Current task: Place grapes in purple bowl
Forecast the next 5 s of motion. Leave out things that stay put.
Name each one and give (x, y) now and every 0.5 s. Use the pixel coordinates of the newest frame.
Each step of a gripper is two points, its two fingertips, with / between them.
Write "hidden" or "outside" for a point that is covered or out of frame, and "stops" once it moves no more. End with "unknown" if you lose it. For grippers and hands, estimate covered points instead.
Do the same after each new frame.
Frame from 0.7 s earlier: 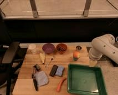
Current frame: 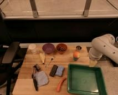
robot's right gripper: (91, 67)/(88, 56) (91, 67)/(88, 56) (91, 67)/(88, 56) (90, 67)/(88, 56) (83, 59)/(80, 49) (71, 52)/(69, 42) (71, 52)/(69, 42) (68, 49)/(66, 40) (65, 50)/(63, 42) (64, 51)/(62, 43) (63, 51)/(61, 43)

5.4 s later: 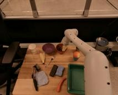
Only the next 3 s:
bunch of dark grapes: (61, 49) (61, 48) (61, 47) (59, 44) (56, 38) (52, 41) (49, 46)
robot's right gripper: (63, 51)/(61, 44) (61, 50)/(60, 48) (60, 49)/(60, 48) (61, 42)/(60, 42) (57, 37)/(56, 36) (53, 44)/(51, 37) (51, 50)/(47, 40)

